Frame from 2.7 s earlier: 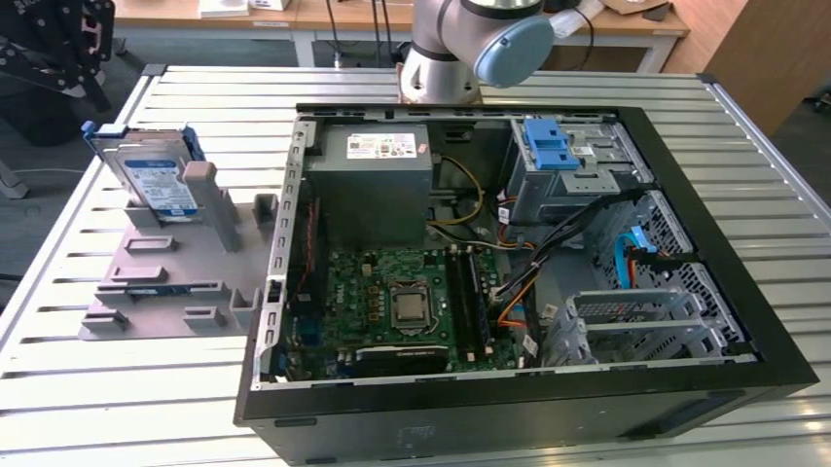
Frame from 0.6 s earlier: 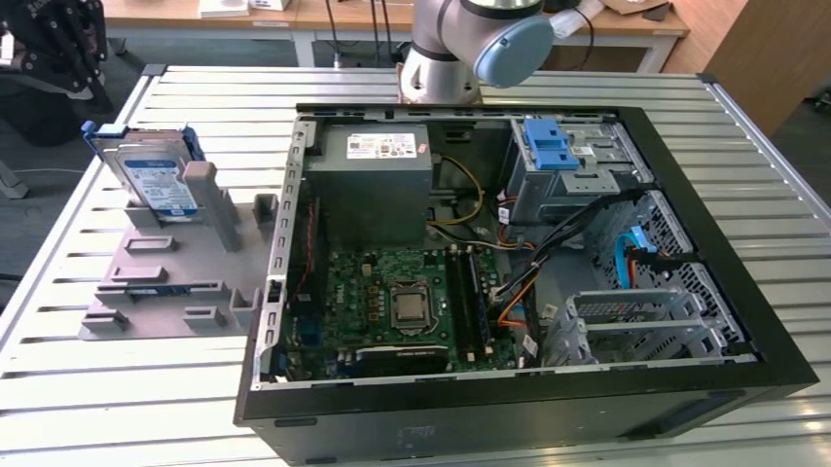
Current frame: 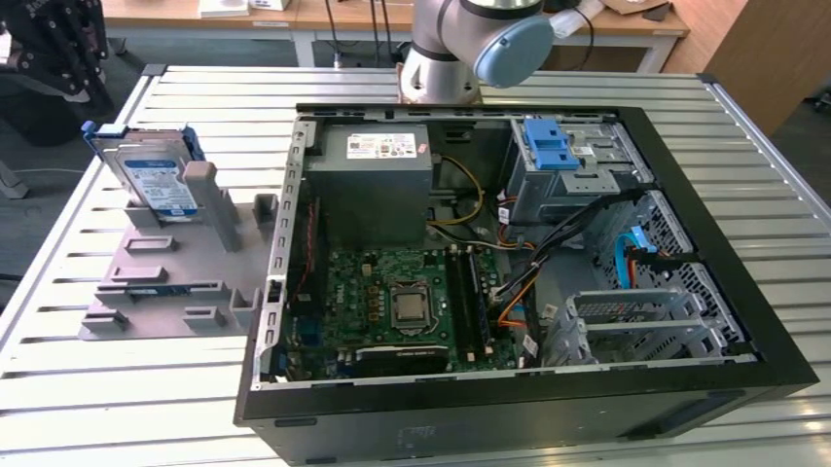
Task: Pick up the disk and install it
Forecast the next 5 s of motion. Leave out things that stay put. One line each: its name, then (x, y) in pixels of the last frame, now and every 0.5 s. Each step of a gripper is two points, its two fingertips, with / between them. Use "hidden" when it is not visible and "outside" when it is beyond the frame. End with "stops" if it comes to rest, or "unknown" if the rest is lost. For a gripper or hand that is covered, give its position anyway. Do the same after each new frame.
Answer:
gripper: (104, 113)/(101, 116) (107, 107)/(96, 122) (109, 106)/(94, 128) (109, 106)/(95, 128) (110, 105)/(94, 132) (112, 109)/(93, 138) (115, 113)/(96, 143) stops

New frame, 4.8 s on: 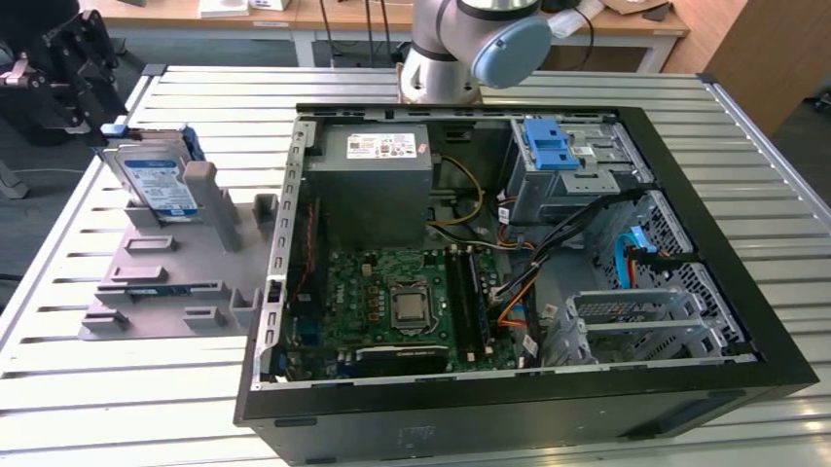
gripper: (117, 117)/(99, 147) (119, 119)/(101, 148) (121, 122)/(103, 151) (123, 127)/(105, 156) (125, 130)/(107, 158) (127, 130)/(109, 158) (129, 133)/(111, 162) (131, 137)/(113, 165) stops

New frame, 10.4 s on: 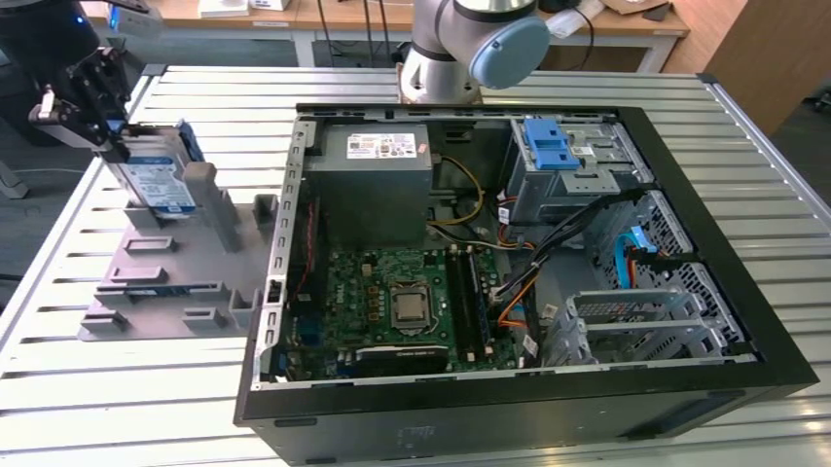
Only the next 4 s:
hard disk in blue caddy: (152, 170) (151, 168) (150, 166) (149, 164) (147, 162) (146, 160) (145, 157) stops
gripper: (129, 148)/(119, 163) (128, 146)/(118, 161) (126, 144)/(117, 159) (125, 142)/(116, 157) (124, 139)/(114, 155) (122, 137)/(113, 153) (121, 135)/(111, 150) (119, 132)/(109, 147) (117, 129)/(107, 144)

